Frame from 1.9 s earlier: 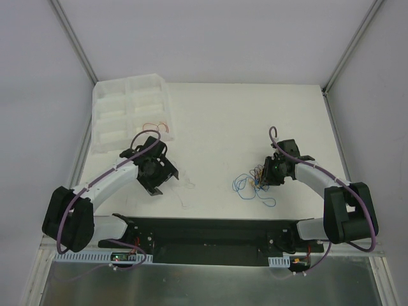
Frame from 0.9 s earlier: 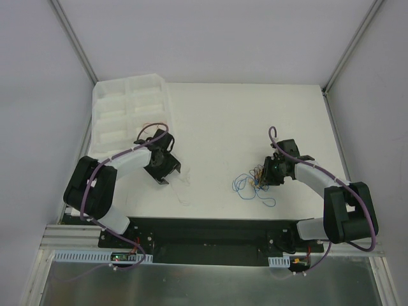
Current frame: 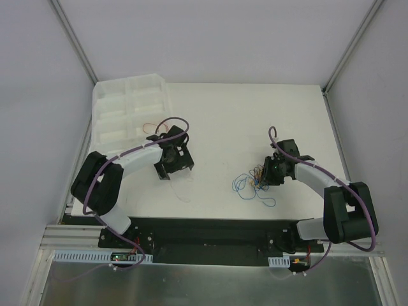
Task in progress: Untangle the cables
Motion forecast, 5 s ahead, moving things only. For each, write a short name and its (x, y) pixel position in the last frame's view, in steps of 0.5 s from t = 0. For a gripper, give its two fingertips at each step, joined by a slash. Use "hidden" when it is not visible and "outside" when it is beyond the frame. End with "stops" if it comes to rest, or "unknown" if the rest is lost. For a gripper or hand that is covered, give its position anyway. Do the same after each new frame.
thin white cable: (182, 180) (182, 179) (178, 156) (163, 118) (153, 102) (159, 103) (163, 106) (166, 108) (168, 109) (169, 110) (171, 111)
robot's left gripper: (169, 178)/(190, 169) (169, 179)/(189, 172) (177, 173)/(177, 173) (162, 108)/(163, 107) (154, 88)/(154, 87) (151, 96)/(152, 95) (141, 106)/(149, 94) (179, 93)/(192, 89) (186, 112)/(193, 102) (192, 119)/(194, 108) (185, 103)/(192, 94)

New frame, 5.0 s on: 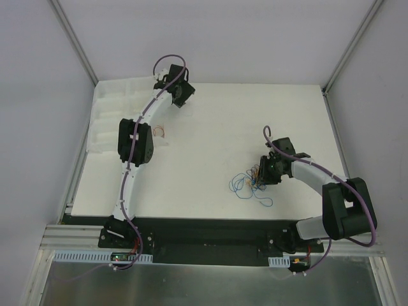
robot's left gripper: (185, 102)/(193, 94) (187, 106)/(198, 106) (185, 116)/(197, 117) (182, 114)/(192, 116) (186, 104)/(197, 107) (187, 113)/(195, 115) (191, 116)/(192, 116) (180, 100)/(190, 101) (182, 118)/(192, 111) (174, 119)/(179, 108) (174, 112)/(174, 110)

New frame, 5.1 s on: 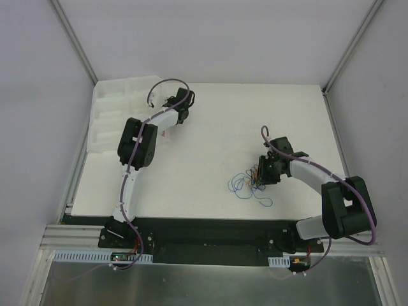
thin white cable: (171, 114) (165, 113) (156, 112) (156, 112) (159, 112) (160, 113) (162, 115) (161, 114) (152, 110) (145, 112) (145, 113)
robot's left gripper: (173, 109)/(173, 108) (161, 96)/(162, 95) (142, 105)/(143, 105) (142, 110)/(146, 104) (142, 95)/(154, 87) (160, 107)/(170, 105) (160, 116)/(166, 115) (162, 113)/(163, 113) (152, 100)/(152, 100) (136, 110)/(136, 110) (134, 112)/(145, 112)

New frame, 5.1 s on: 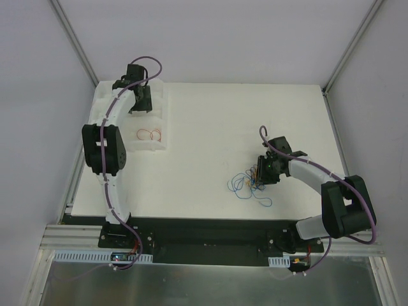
blue cable: (243, 185) (232, 187) (218, 182) (216, 177) (216, 177) (219, 179) (218, 180) (219, 176) (215, 159) (201, 125) (205, 150)
blue cable: (257, 190) (243, 188) (231, 181) (232, 177) (232, 177) (233, 179) (230, 183) (231, 185) (233, 176) (224, 143) (219, 155)
yellow cable: (254, 178) (242, 174) (231, 168) (231, 166) (231, 166) (229, 169) (222, 177) (223, 181) (237, 178) (269, 172) (276, 176)
dark purple cable: (256, 176) (242, 171) (230, 165) (231, 164) (231, 164) (228, 168) (222, 176) (222, 181) (237, 179) (269, 175) (275, 177)
robot's left gripper: (131, 112)/(145, 111) (147, 126)/(161, 123) (197, 177)/(211, 179) (209, 163)/(219, 169) (211, 167)/(215, 171) (217, 174)/(218, 175) (220, 174)/(221, 174) (225, 172)/(225, 172) (224, 150)/(224, 150) (191, 110)/(192, 110) (209, 136)/(210, 137)
robot's right gripper: (255, 183)/(260, 183) (244, 185)/(245, 185) (237, 179)/(247, 178) (247, 185)/(257, 186) (246, 187)/(255, 188) (239, 173)/(247, 175) (221, 172)/(228, 173) (218, 178)/(223, 179) (248, 172)/(248, 172) (279, 173)/(279, 173) (284, 170)/(285, 171)

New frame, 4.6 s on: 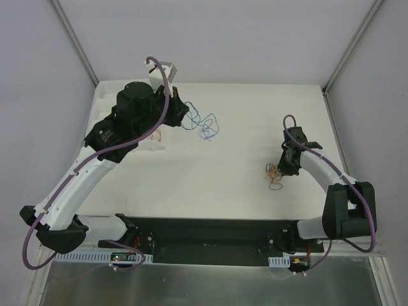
blue cable: (194, 119) (209, 162) (204, 200) (203, 200) (203, 200) (193, 166) (162, 123) (157, 105) (111, 123) (106, 125) (106, 126)
blue cable: (208, 128) (223, 165) (226, 182) (225, 183) (226, 183) (250, 185) (266, 184) (248, 182) (239, 174) (238, 178) (240, 177)
robot's left gripper: (188, 107)/(189, 107) (215, 153)/(216, 153) (204, 179)/(213, 179) (206, 177)/(218, 177) (214, 182)/(220, 182) (203, 153)/(203, 153) (162, 101)/(163, 101) (136, 74)/(137, 74) (95, 68)/(96, 67) (88, 96)/(89, 96) (86, 93)/(87, 93)
robot's right gripper: (283, 174)/(283, 174) (283, 168)/(284, 169) (260, 164)/(274, 166) (227, 177)/(235, 181) (231, 180)/(231, 180) (260, 173)/(260, 173) (279, 170)/(279, 170) (248, 173)/(248, 173) (242, 163)/(242, 163) (240, 168)/(240, 168) (242, 168)/(242, 168)

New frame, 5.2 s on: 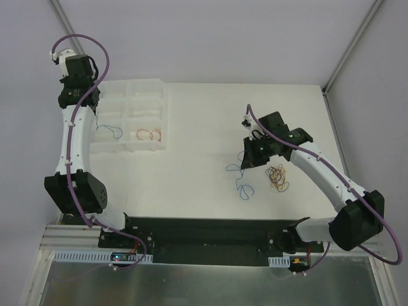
blue cable: (106, 127) (103, 132) (111, 135) stops
blue cable: (240, 177) (240, 177) (240, 178) (237, 180) (229, 178) (225, 184) (226, 189) (229, 191) (229, 191) (230, 190) (226, 188)
robot's left gripper: (81, 94)/(82, 93) (93, 105)/(94, 105) (103, 135)/(104, 134) (96, 139)/(108, 127) (111, 141)/(124, 130) (170, 165)/(182, 160) (203, 177)/(221, 177) (206, 186)/(226, 189) (197, 188)/(219, 190) (218, 189)/(232, 189) (223, 190)/(224, 190)
robot's right gripper: (242, 168)/(242, 168) (242, 168)/(242, 168) (240, 170)/(240, 170) (238, 173)/(238, 173) (225, 165)/(225, 165) (221, 170)/(223, 170) (239, 172)/(252, 174) (252, 189)/(260, 192) (244, 195)/(247, 196) (234, 193)/(235, 193) (233, 193)/(235, 194)

